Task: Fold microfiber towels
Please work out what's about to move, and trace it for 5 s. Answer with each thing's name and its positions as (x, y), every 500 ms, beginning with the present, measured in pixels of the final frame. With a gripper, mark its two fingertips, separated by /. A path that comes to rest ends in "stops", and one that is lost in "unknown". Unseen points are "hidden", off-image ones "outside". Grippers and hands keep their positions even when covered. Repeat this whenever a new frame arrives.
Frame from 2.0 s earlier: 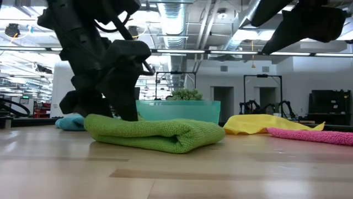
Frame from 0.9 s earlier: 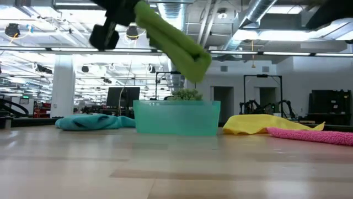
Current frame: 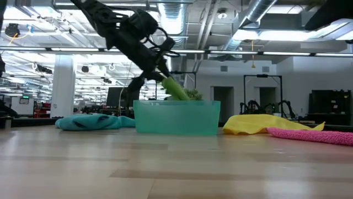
robot's left gripper: (175, 84)/(175, 84) (175, 99)/(177, 97) (165, 83)/(171, 80) (171, 98)/(171, 98) (171, 124)/(171, 124) (188, 113)/(188, 113) (175, 104)/(175, 104) (184, 115)/(184, 115) (191, 117)/(191, 117) (195, 121)/(195, 121) (196, 111)/(196, 111)
robot's right gripper: outside/(309, 28) outside/(309, 28) outside/(308, 26) outside/(307, 27) outside/(305, 25) outside/(305, 23) outside/(304, 22) outside/(305, 22) outside/(301, 21) outside/(295, 18) outside/(294, 15)

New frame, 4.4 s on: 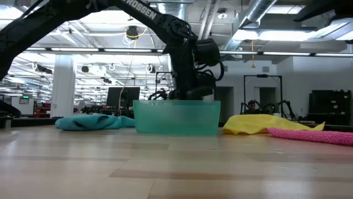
translucent teal plastic bin: (177, 118) (177, 118) (177, 118) (176, 117) (171, 117) (170, 117) (170, 117) (170, 117) (169, 117) (168, 117) (166, 117)
robot's left gripper: (192, 122)/(192, 122) (204, 114)/(204, 114) (173, 117)/(173, 117) (162, 125)/(162, 125) (165, 109)/(165, 109) (171, 90)/(171, 90) (158, 122)/(158, 122) (161, 103)/(161, 103) (164, 119)/(164, 119) (160, 105)/(160, 105) (108, 62)/(109, 62)
robot's right gripper: outside/(297, 19) outside/(294, 15) outside/(296, 14) outside/(306, 8) outside/(306, 8) outside/(310, 7) outside/(310, 7) outside/(311, 7) stops

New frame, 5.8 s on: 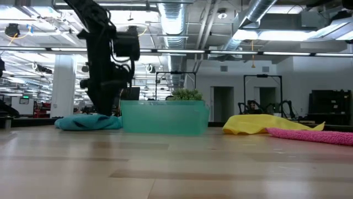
blue microfiber towel: (95, 122) (84, 121) (98, 95) (87, 78) (55, 77) (39, 79) (35, 80) (33, 81) (35, 81) (40, 76) (46, 72)
robot's left gripper: (101, 114)/(107, 117) (95, 114)/(95, 115) (102, 62)/(102, 62) (94, 2)/(95, 2) outside outside outside outside outside outside outside
robot's right gripper: outside/(312, 3) outside/(311, 2) outside/(283, 9) outside outside/(151, 15) (74, 19)/(92, 35) (41, 45)/(60, 57) (34, 27)/(50, 40) (38, 42)/(45, 47) (45, 55)/(49, 57) (53, 70)/(55, 72)

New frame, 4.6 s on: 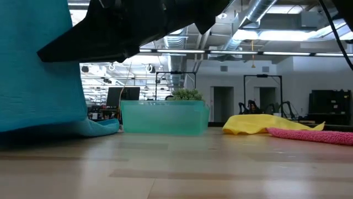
blue microfiber towel: (41, 75) (48, 72) (69, 71) (145, 78) (188, 76) (204, 77) (220, 78) (200, 82) (180, 85) (188, 100) (215, 116)
robot's left gripper: outside outside outside outside outside outside outside outside outside outside (132, 32)/(132, 32)
robot's right gripper: (45, 56)/(48, 59) (57, 75)/(59, 77) (135, 1)/(135, 2) outside outside outside outside outside outside outside outside

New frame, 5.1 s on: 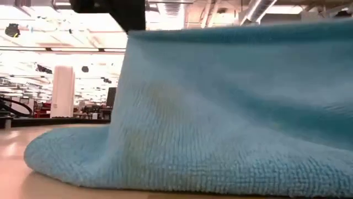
blue microfiber towel: (221, 119) (218, 128) (214, 140) (201, 158) (199, 158) (198, 158) (198, 158) (194, 159) (188, 161) (182, 163) (182, 163)
robot's left gripper: (128, 43)/(128, 43) (126, 68)/(126, 68) (136, 71)/(137, 71) (133, 74)/(143, 70) (66, 17)/outside (63, 116)/(76, 94) (53, 150)/(60, 141) (10, 113)/(10, 111) outside (29, 62)/(29, 62) (87, 31)/(84, 25)
robot's right gripper: outside outside outside outside/(338, 101) (351, 99)/(324, 105) outside/(344, 120) outside/(338, 118) outside/(350, 155) outside/(350, 155) outside outside

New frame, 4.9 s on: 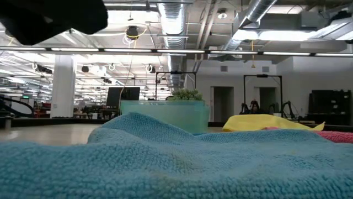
blue microfiber towel: (182, 163) (182, 163) (182, 163) (182, 163) (185, 163) (193, 158) (206, 144) (218, 131) (226, 125) (225, 132) (224, 136)
robot's left gripper: (104, 27)/(104, 27) (54, 67)/outside (68, 67)/outside (63, 137)/outside outside outside (23, 93)/(22, 93) (127, 80)/(127, 80) (132, 109)/(132, 109) (132, 114)/(132, 116) (141, 82)/(143, 82)
robot's right gripper: outside outside outside outside outside outside outside outside (336, 102)/(333, 102) (321, 114)/(317, 112) (309, 93)/(305, 92)

